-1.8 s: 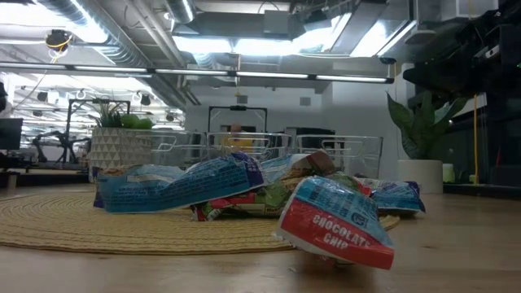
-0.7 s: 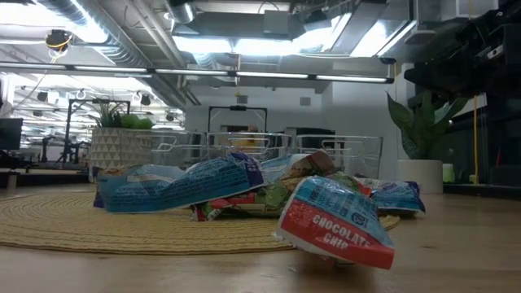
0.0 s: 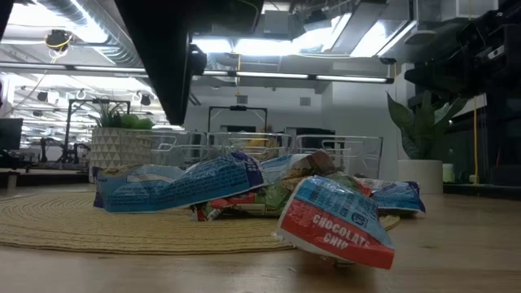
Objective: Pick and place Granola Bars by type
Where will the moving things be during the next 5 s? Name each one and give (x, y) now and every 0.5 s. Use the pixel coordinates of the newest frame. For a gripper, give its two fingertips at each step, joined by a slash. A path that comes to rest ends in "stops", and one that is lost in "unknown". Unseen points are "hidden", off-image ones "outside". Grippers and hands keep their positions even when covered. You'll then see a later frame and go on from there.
blue granola bar with purple ends: (179, 184) (179, 184) (179, 184) (171, 175) (202, 62) hidden hidden hidden hidden hidden hidden
robot's left gripper: (176, 126)/(170, 113) (173, 171)/(162, 169) (171, 192)/(166, 196) (147, 191)/(145, 191) (217, 50)/(217, 49) outside outside outside outside outside outside
robot's right gripper: (408, 72)/(407, 73) (409, 77)/(409, 78) (410, 77)/(409, 78) (410, 77)/(409, 78) (409, 75)/(408, 76) (409, 57)/(408, 58) (412, 26)/(407, 33) outside outside outside outside

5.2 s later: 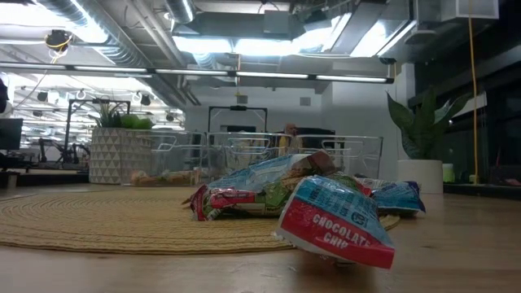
blue granola bar with purple ends: hidden hidden hidden hidden (320, 18) (331, 57) (331, 110) (331, 151) (332, 166) hidden hidden
robot's right gripper: outside outside outside outside outside (325, 45)/(326, 47) (323, 98)/(323, 99) (319, 139)/(320, 140) (322, 164)/(323, 165) (321, 165)/(325, 168) (318, 140)/(325, 145)

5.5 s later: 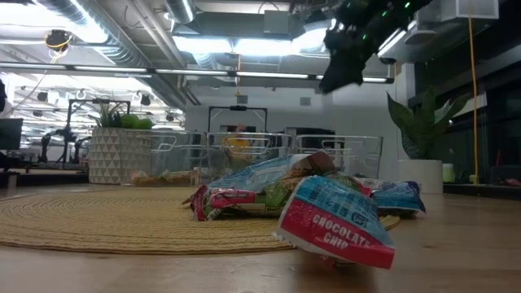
light blue and green granola bar: (264, 178) (264, 178) (264, 178) (264, 178) (264, 178) (264, 178) (264, 178) (260, 180) (258, 176) (280, 149) (305, 93)
red and blue chocolate chip bar: (335, 222) (335, 222) (335, 222) (335, 222) (335, 222) (335, 222) (335, 222) (335, 222) (341, 224) (352, 230) (352, 230)
robot's left gripper: outside outside outside (231, 1)/outside (234, 80)/(232, 71) (247, 126)/(246, 116) (243, 159)/(242, 151) (225, 199)/(225, 195) (210, 204)/(210, 204) (246, 169)/(246, 167) (259, 132)/(260, 131)
robot's right gripper: (320, 86)/(324, 91) (348, 16)/(348, 25) outside outside outside outside outside stops

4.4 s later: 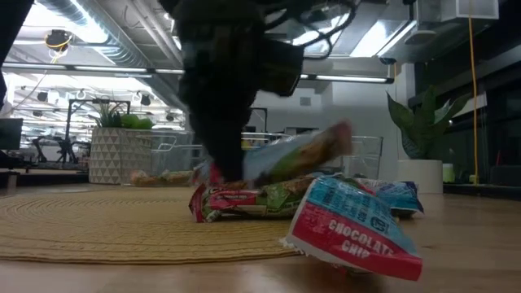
light blue and green granola bar: (274, 159) (308, 109) (294, 28) (273, 9) (257, 8) (248, 19) (243, 43) (251, 66) (259, 89) (262, 111) (260, 130)
robot's left gripper: (231, 182)/(232, 180) (265, 137)/(266, 135) (273, 58)/(274, 56) (270, 32)/(271, 31) (257, 20)/(258, 18) (241, 35)/(241, 34) (230, 56)/(230, 55) (243, 75)/(243, 74) (249, 98)/(249, 98) (249, 119)/(249, 118) (248, 137)/(248, 137)

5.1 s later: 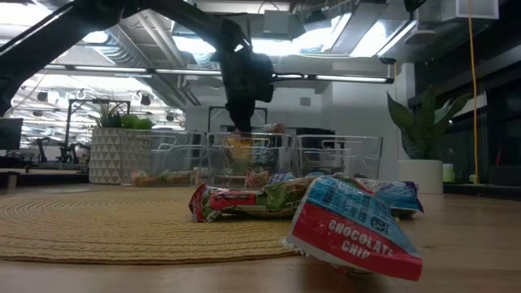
light blue and green granola bar: (259, 135) (257, 155) (251, 171) (247, 179) stops
robot's left gripper: (248, 140)/(248, 140) (244, 156)/(244, 156) (242, 168)/(242, 168) (242, 167)/(242, 165) (265, 130)/(265, 125) (283, 70)/(284, 61) (297, 18)/(298, 6) outside outside outside outside

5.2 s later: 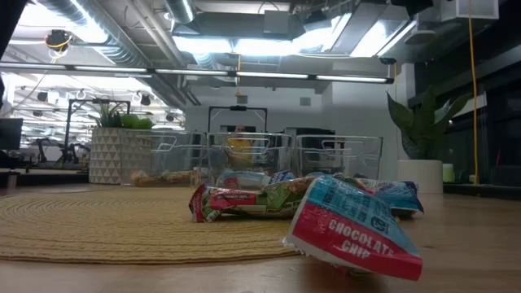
green and red granola bar: (278, 198) (278, 198) (278, 198) (278, 198) (278, 198) (275, 199) (272, 186) (271, 116) (270, 75) hidden hidden
red and blue chocolate chip bar: (352, 230) (352, 230) (352, 230) (352, 230) (352, 230) (354, 231) (356, 232) (359, 235) stops
robot's left gripper: outside outside (273, 14)/outside (296, 62)/(296, 47) (287, 161)/(284, 160) (310, 190)/(308, 193) (307, 202)/(306, 204) (283, 160)/(283, 160) (300, 32)/(300, 31) outside outside
robot's right gripper: outside outside outside outside (422, 5)/(407, 16) (422, 5)/(407, 16) (422, 5)/(407, 16) (422, 5)/(407, 16) (422, 5)/(407, 16) (422, 5)/(407, 16) outside/(403, 12)

